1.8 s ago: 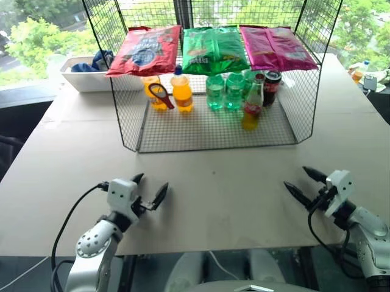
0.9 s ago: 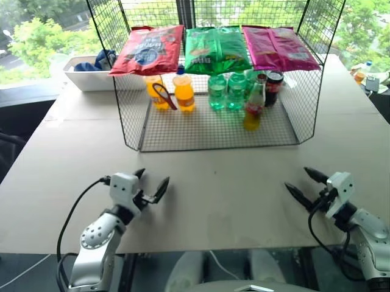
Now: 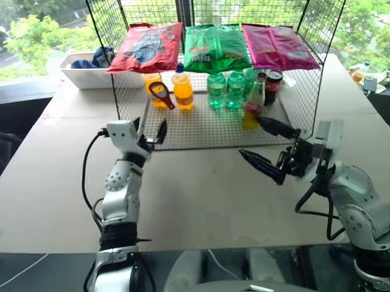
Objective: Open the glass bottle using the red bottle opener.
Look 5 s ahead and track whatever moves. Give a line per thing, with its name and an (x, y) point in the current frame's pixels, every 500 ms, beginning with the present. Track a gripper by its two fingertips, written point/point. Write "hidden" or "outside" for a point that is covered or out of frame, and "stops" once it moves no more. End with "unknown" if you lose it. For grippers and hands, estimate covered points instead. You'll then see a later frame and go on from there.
red bottle opener: (161, 94) (163, 93) (162, 93) (166, 89) (167, 88) (154, 89) (162, 89) (190, 98) (222, 128) (234, 150) (236, 154)
left gripper: (140, 117)/(165, 119) (140, 105)/(166, 105) (153, 97)/(179, 96) (164, 88)/(171, 87) (166, 85)/(168, 84) (152, 89)/(154, 88) (160, 90)/(162, 88) (188, 98)/(191, 97) (220, 128)/(223, 128) (234, 149)/(235, 150) (235, 152)/(237, 154)
right gripper: (238, 149)/(256, 119) (246, 142)/(265, 113) (247, 139)/(268, 111) (248, 140)/(270, 112) (248, 140)/(270, 111) (249, 141)/(271, 113) (249, 141)/(272, 114) (245, 151)/(266, 129) (233, 179)/(248, 163) (224, 191)/(233, 179) (222, 186)/(227, 180)

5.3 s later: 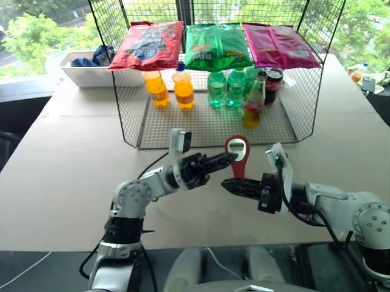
red bottle opener: (238, 156) (256, 141) (298, 111) (311, 105) (320, 104) (325, 105) (324, 107) stops
glass bottle with yellow drink: (255, 102) (255, 102) (256, 102) (260, 103) (258, 102) (256, 101) (255, 101) (258, 102) (260, 102) (261, 101) (264, 101)
red metal bottle cap: (262, 74) (263, 74) (264, 74) (268, 74) (264, 73) (257, 70) (256, 70) (264, 72) (268, 73) (270, 73) (273, 72)
left gripper: (236, 155)/(238, 156) (234, 143)/(240, 147) (224, 123)/(242, 134) (245, 116)/(263, 127) (251, 104)/(269, 111) (249, 100)/(265, 104) (248, 99)/(265, 104) (252, 99)/(269, 106) (254, 99)/(272, 107) (255, 99)/(272, 106) (258, 99)/(271, 105)
right gripper: (221, 184)/(224, 181) (237, 165)/(239, 163) (274, 128)/(277, 127) (284, 122)/(288, 120) (292, 122)/(296, 120) (296, 123)/(300, 121) stops

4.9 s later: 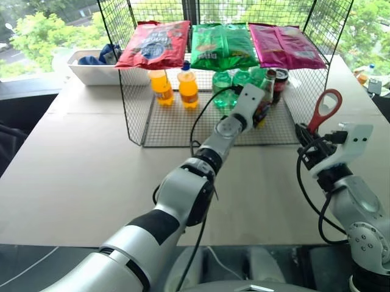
red bottle opener: (325, 109) (323, 109) (322, 110) (321, 111) (321, 111) (321, 111) (321, 111) (320, 113) (320, 112) (327, 110) (351, 102)
glass bottle with yellow drink: (263, 101) (271, 100) (272, 108) (267, 116) (267, 114) (267, 114) (267, 113) (268, 111) (274, 113) (288, 106) (256, 126)
red metal bottle cap: (271, 72) (282, 68) (286, 76) (278, 88) (277, 85) (277, 84) (277, 83) (276, 82) (283, 84) (293, 75) (260, 100)
left gripper: (257, 99)/(270, 105) (264, 99)/(276, 106) (265, 105)/(278, 113) (261, 111)/(275, 123) (260, 108)/(275, 124) (261, 107)/(277, 119) (261, 107)/(276, 121) (263, 108)/(277, 117) (269, 109)/(284, 121) (283, 99)/(297, 117) (251, 119)/(264, 138)
right gripper: (295, 125)/(299, 123) (294, 126)/(298, 124) (293, 126)/(297, 125) (292, 127)/(296, 125) (292, 127)/(296, 125) (292, 127)/(296, 125) (292, 127)/(296, 125) (292, 128)/(296, 127) (293, 128)/(296, 127) (299, 127)/(303, 125) (321, 119)/(325, 117)

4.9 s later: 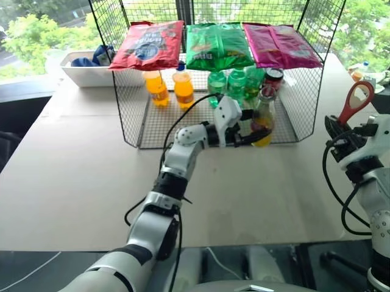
red bottle opener: (356, 101) (337, 106) (328, 107) (327, 108) (327, 108) (328, 107) (328, 103) (325, 101) (291, 107) (247, 120) (249, 124)
glass bottle with yellow drink: (263, 119) (235, 147) (231, 146) (233, 145) (234, 146) stops
red metal bottle cap: (268, 92) (238, 122) (232, 119) (236, 118) (239, 121) (239, 122) (239, 122) stops
left gripper: (258, 112)/(272, 131) (230, 139)/(243, 156) (227, 138)/(240, 154) (228, 129)/(242, 151) (231, 125)/(249, 147) (234, 123)/(252, 146) (236, 122)/(255, 146) (238, 123)/(251, 137) (238, 124)/(250, 134) stops
right gripper: (325, 117)/(329, 116) (309, 122)/(313, 120) (301, 123)/(305, 121) (300, 122)/(304, 121) (301, 122)/(305, 120) (301, 121)/(305, 120) (303, 119)/(307, 117) (301, 117)/(304, 116) (280, 119)/(283, 117) (250, 120)/(253, 118) (251, 120)/(254, 118)

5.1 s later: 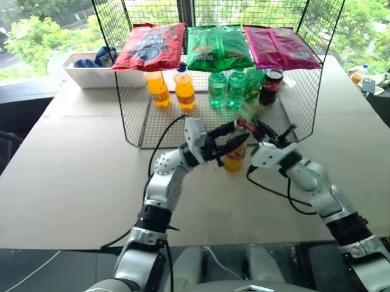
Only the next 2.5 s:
red bottle opener: (250, 125) (253, 124) (256, 118) (263, 111) (266, 113) (273, 113)
red metal bottle cap: (242, 122) (244, 122) (241, 133) (223, 178) (225, 182) (219, 187)
left gripper: (238, 124)/(250, 134) (239, 124)/(251, 134) (240, 123)/(253, 134) (241, 123)/(254, 134) (239, 122)/(255, 139) (234, 125)/(253, 147)
right gripper: (252, 120)/(254, 118) (255, 114)/(258, 111) (262, 104)/(264, 101) (268, 93)/(271, 90) (270, 102)/(273, 100) (277, 110)/(279, 108)

